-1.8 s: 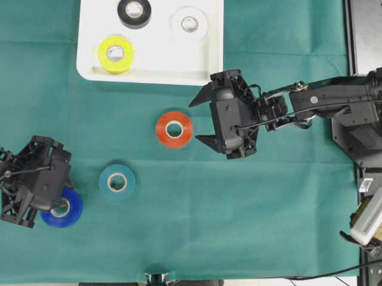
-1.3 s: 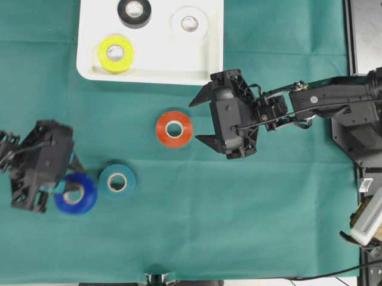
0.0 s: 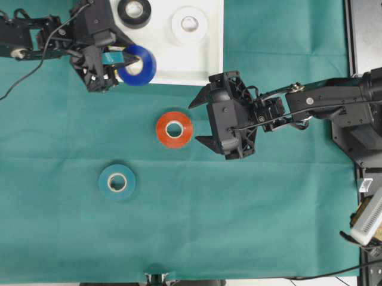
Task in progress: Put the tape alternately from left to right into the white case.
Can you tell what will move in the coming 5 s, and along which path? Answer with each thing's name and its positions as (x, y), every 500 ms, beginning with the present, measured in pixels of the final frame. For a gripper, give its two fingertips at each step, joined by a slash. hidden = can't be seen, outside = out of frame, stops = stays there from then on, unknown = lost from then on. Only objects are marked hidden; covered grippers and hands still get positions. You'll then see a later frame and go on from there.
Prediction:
blue tape roll: (136, 65) (148, 48) (151, 44) (158, 39) stops
robot's left gripper: (134, 49)/(136, 59) (146, 31)/(149, 41) (149, 27)/(152, 37) (145, 14)/(156, 49) (146, 16)/(156, 51) (144, 29)/(152, 65) (134, 54)/(138, 92) (126, 91)/(124, 129) (124, 97)/(120, 135) stops
robot's right gripper: (197, 142)/(193, 105) (197, 142)/(193, 105) (197, 142)/(193, 105) (197, 142)/(193, 105) (197, 143)/(193, 106) (197, 142)/(193, 106) (197, 142)/(193, 106) (197, 143)/(193, 106) (196, 144)/(192, 107) (194, 161)/(186, 125) (186, 165)/(178, 129)

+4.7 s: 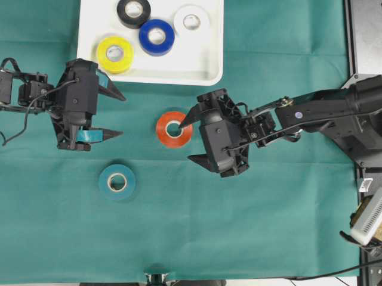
red tape roll: (174, 129) (174, 129) (174, 129) (174, 130) (171, 130) (167, 128) (173, 122) (180, 99) (186, 79) (192, 59) (195, 52)
robot's right gripper: (191, 162)/(183, 126) (184, 166)/(176, 131) (183, 164)/(176, 130) (180, 163)/(173, 131) (176, 148)/(175, 143) (172, 146)/(171, 141) (178, 140)/(177, 134) (183, 118)/(183, 112) (184, 94)/(184, 88) (192, 72)/(193, 67) (196, 68)/(197, 62)

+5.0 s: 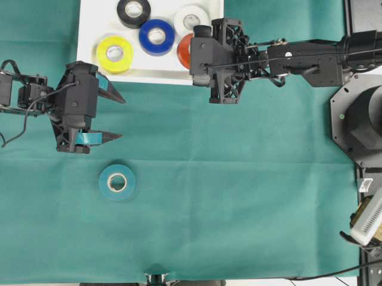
red tape roll: (195, 52) (191, 58) stops
robot's left gripper: (124, 99)/(120, 137) (124, 102)/(119, 140) (124, 103)/(119, 141) (123, 104)/(118, 142) (122, 105)/(117, 143) (118, 128)/(111, 167) (113, 148)/(104, 187) (121, 148)/(114, 185) (123, 145)/(117, 180) (122, 145)/(117, 180) (120, 159)/(119, 168)
robot's right gripper: (196, 68)/(197, 62) (194, 81)/(199, 48) (194, 81)/(198, 48) (195, 92)/(198, 58) (194, 128)/(192, 93) (195, 131)/(192, 96) (196, 131)/(193, 96) (193, 133)/(190, 98) stops

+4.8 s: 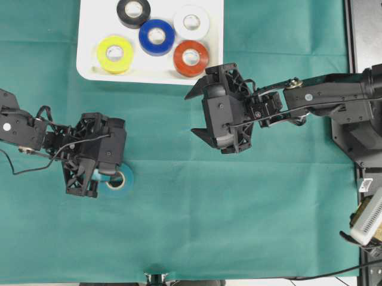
teal tape roll: (115, 180) (112, 179) (109, 175) (116, 122) (119, 69) (112, 37) (106, 17) (108, 16) stops
robot's left gripper: (121, 154)/(118, 173) (121, 158)/(119, 168) (115, 158)/(113, 168) (123, 109)/(123, 119) (118, 55)/(121, 64) (99, 12)/(104, 20) (98, 1)/(104, 9) outside/(111, 21) outside/(109, 24) (95, 25)/(109, 58) (103, 70)/(108, 107)

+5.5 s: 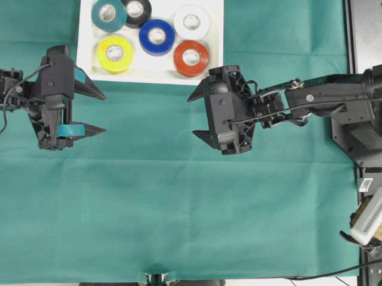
robot's left gripper: (104, 95)/(104, 133) (103, 96)/(103, 134) (99, 98)/(97, 136) (88, 95)/(84, 136) (71, 91)/(66, 133) (46, 82)/(42, 125) (27, 73)/(23, 117) (23, 72)/(19, 116) stops
robot's right gripper: (195, 135)/(193, 100) (194, 136)/(191, 101) (198, 134)/(196, 99) (208, 133)/(206, 97) (212, 133)/(210, 96) (220, 129)/(218, 92) (229, 126)/(227, 89) (246, 128)/(243, 90) (267, 123)/(265, 84) (280, 111)/(281, 72) (284, 113)/(284, 75)

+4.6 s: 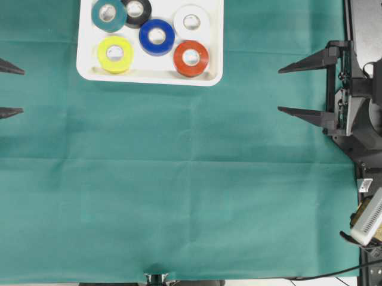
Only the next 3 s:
robot's right gripper: (282, 111)/(282, 73) (284, 114)/(284, 76) (285, 118)/(284, 81) stops

